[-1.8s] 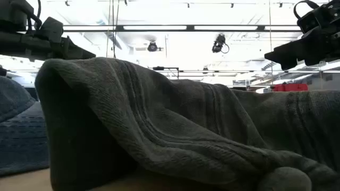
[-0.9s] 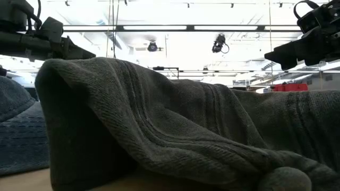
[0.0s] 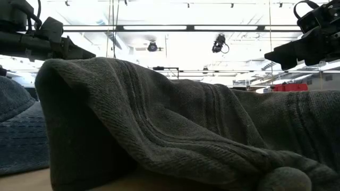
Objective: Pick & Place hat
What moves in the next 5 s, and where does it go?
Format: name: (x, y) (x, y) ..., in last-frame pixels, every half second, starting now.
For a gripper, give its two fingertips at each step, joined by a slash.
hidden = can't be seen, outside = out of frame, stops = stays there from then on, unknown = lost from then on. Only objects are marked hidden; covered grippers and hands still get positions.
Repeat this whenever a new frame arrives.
robot's left gripper: (95, 59)/(95, 57) (95, 59)/(95, 57) (95, 59)/(95, 57) (95, 59)/(95, 57) (95, 58)/(95, 56) (95, 56)/(95, 53) (89, 22)/(88, 15) (91, 25)/(89, 17) stops
robot's right gripper: (275, 49)/(266, 55) (275, 49)/(266, 54) (275, 49)/(266, 54) (275, 49)/(266, 54) (275, 49)/(266, 55) (275, 49)/(266, 55) (275, 49)/(266, 55) (270, 44)/(264, 55) (264, 37)/(261, 48) (265, 29)/(261, 40) (267, 21)/(262, 34)

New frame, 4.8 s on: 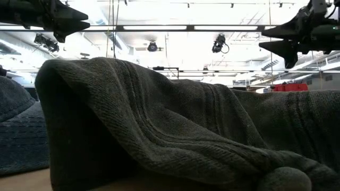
dark gray baseball cap: (194, 130) (194, 130) (194, 130) (194, 130) (182, 127) (170, 123) stops
blue-gray cap: hidden hidden hidden hidden hidden hidden (257, 49) (266, 79) hidden hidden hidden
robot's left gripper: (91, 25)/(89, 18) (92, 21)/(90, 13) (111, 15)/(111, 9) (114, 20)/(114, 14) (114, 21)/(113, 16) (114, 21)/(113, 16) (114, 21)/(113, 16) (114, 21)/(113, 16) (114, 21)/(113, 16) (114, 21)/(113, 15) (117, 17)/(111, 9)
robot's right gripper: (263, 33)/(260, 43) outside/(258, 13) (238, 36)/(244, 51) (257, 87)/(268, 93) (256, 112)/(264, 113) (251, 80)/(252, 80) (257, 42)/(257, 42) (273, 77)/(273, 77) (273, 96)/(273, 96) (266, 93)/(270, 93) (216, 55)/(219, 58)

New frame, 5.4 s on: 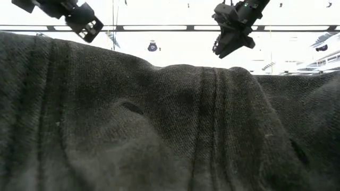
blue denim bucket hat: hidden hidden hidden hidden hidden (166, 49) (165, 53) (165, 58) (165, 62) (162, 64) (175, 60)
robot's left gripper: (95, 18)/outside (54, 71)/(32, 54) (17, 76)/outside (14, 123)/outside (58, 79)/(56, 78) (136, 67)/(136, 67) (150, 55)/(150, 54) (149, 55)/(149, 55) (148, 57)/(148, 57) (149, 55)/(150, 55) (149, 55)/(150, 54)
robot's right gripper: (216, 54)/(219, 57) (216, 55)/(219, 58) (217, 55)/(220, 58) (217, 55)/(220, 58) (216, 54)/(219, 57) (213, 52)/(217, 56) (189, 18)/(191, 22) (170, 44)/(175, 45) (166, 52)/(173, 51) (175, 59)/(179, 57) (178, 62)/(178, 62)

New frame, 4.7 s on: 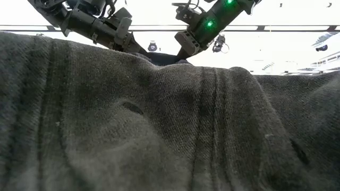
blue denim bucket hat: (161, 65) (184, 57) (206, 50) (256, 67) (251, 69) (249, 69) (256, 74) (263, 80) hidden hidden hidden
robot's left gripper: (149, 55)/(150, 55) (149, 56)/(151, 54) (147, 57)/(150, 55) (146, 60)/(149, 58) (145, 62)/(147, 61) (145, 62)/(147, 61) (144, 64)/(146, 63) (141, 69)/(143, 69) (140, 70)/(142, 69) (140, 70)/(142, 69) (141, 62)/(142, 60)
robot's right gripper: (176, 60)/(177, 59) (179, 64)/(179, 64) (221, 45)/(221, 45) (268, 63)/(268, 63) (259, 63)/(259, 63) (265, 67)/(265, 67) (275, 76)/(275, 76) (275, 77)/(276, 77) (279, 98)/(280, 98) (276, 94)/(284, 94) (247, 65)/(254, 69)

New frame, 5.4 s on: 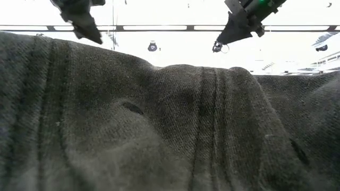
robot's left gripper: (102, 43)/(101, 37) (27, 89)/(21, 84) (12, 107)/(3, 106) (49, 76)/(49, 75) (122, 31)/(123, 30) (121, 73)/(121, 73) (113, 95)/(114, 96) (115, 95)/(116, 95) (113, 92)/(116, 94) (127, 58)/(127, 56) (144, 37)/(144, 30)
robot's right gripper: (218, 40)/(223, 43) (213, 49)/(218, 51) (211, 56)/(216, 57) (211, 56)/(216, 57) (211, 56)/(216, 57) (211, 56)/(216, 57) (211, 56)/(216, 57) (211, 56)/(216, 57) (211, 56)/(216, 58) (210, 57)/(215, 59) (213, 60)/(217, 62)

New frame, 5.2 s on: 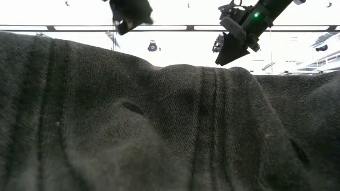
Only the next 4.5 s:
dark gray baseball cap: (170, 123) (170, 123) (170, 126) (172, 131) (198, 120) (220, 44) (152, 58) (114, 85) (114, 93) (114, 100)
robot's left gripper: (152, 20)/(151, 10) (158, 24)/(152, 7) (168, 43)/outside (158, 113)/(147, 98) (175, 110)/(175, 110) (188, 14)/(189, 14) (128, 50)/(129, 49) (112, 82)/(112, 82) (115, 96)/(118, 95) (112, 97)/(119, 95)
robot's right gripper: (216, 63)/(220, 64) (218, 65)/(223, 66) (216, 64)/(221, 65) (217, 66)/(222, 67) (218, 66)/(223, 68) (219, 67)/(224, 68) (225, 72)/(231, 73) stops

